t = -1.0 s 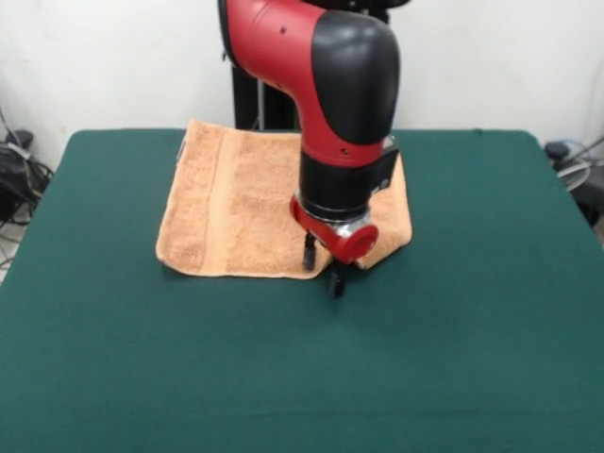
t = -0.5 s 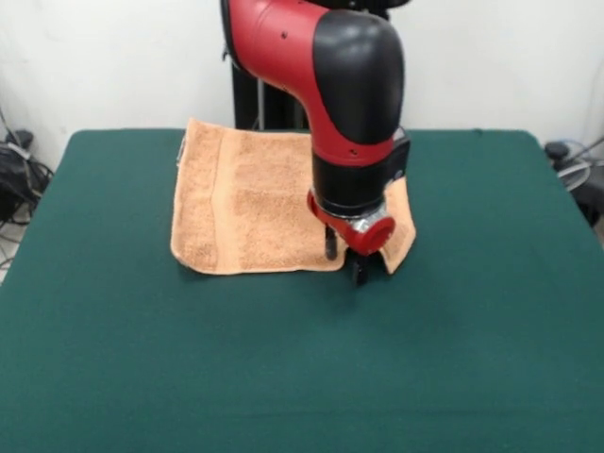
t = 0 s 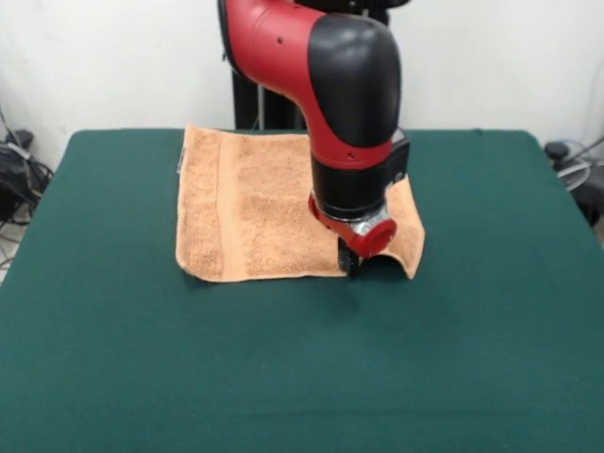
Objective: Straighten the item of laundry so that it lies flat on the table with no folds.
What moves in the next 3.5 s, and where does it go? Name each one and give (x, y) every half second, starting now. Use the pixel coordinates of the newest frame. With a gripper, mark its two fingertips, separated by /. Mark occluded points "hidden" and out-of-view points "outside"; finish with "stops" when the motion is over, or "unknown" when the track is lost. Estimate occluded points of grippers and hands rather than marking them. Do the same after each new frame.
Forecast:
orange towel: (296, 205) (296, 206) (295, 208) (290, 220) stops
robot gripper: (344, 270)/(353, 277) (346, 273)/(355, 279) (342, 280)/(354, 285) (309, 309)/(320, 313) (271, 334)/(284, 338) (291, 295)/(306, 300) (321, 240)/(335, 245) (338, 178)/(352, 183)

